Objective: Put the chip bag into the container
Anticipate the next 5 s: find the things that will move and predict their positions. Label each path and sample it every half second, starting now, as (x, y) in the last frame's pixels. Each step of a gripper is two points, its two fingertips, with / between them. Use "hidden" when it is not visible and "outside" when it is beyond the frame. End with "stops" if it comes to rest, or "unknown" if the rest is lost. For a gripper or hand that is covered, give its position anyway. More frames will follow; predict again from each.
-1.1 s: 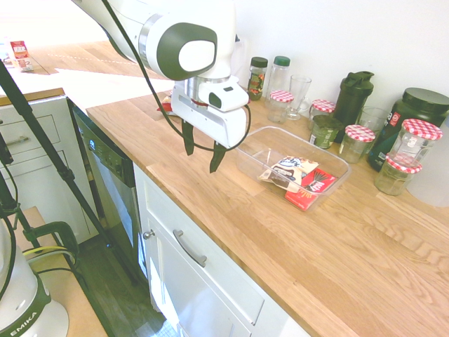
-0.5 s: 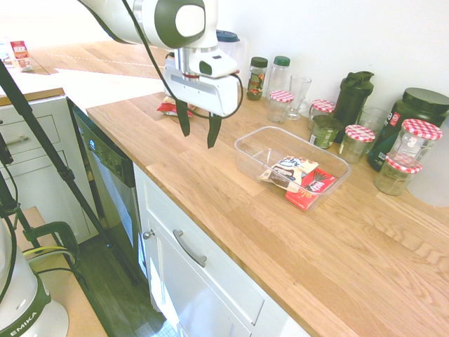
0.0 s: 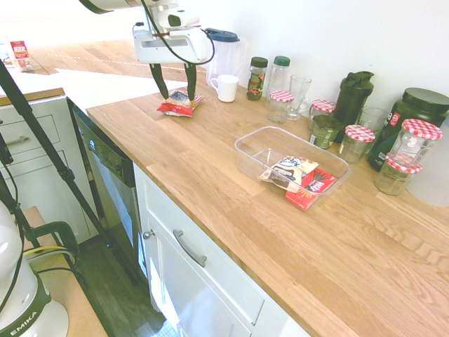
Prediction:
red and white chip bag: (180, 103) (180, 103) (181, 103) (181, 103) (181, 103) (182, 103) (184, 99) (191, 91) (205, 90) (236, 116) (264, 145)
robot gripper: (166, 99)/(192, 101) (149, 100)/(172, 98) (152, 105)/(172, 102) (157, 110)/(173, 106) (161, 114)/(173, 110) (164, 115)/(170, 113) (171, 111)/(173, 109) (185, 99)/(187, 98) (204, 98)/(207, 97) (238, 127)/(241, 126) (268, 159)/(271, 159)

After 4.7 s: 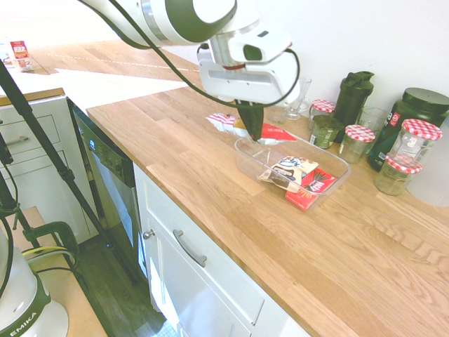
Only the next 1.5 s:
red and white chip bag: (250, 129) (276, 158) (282, 161) (287, 161)
robot gripper: (255, 141)/(257, 140) (280, 175)/(282, 175) (286, 180)/(289, 180) (292, 182)/(294, 182)

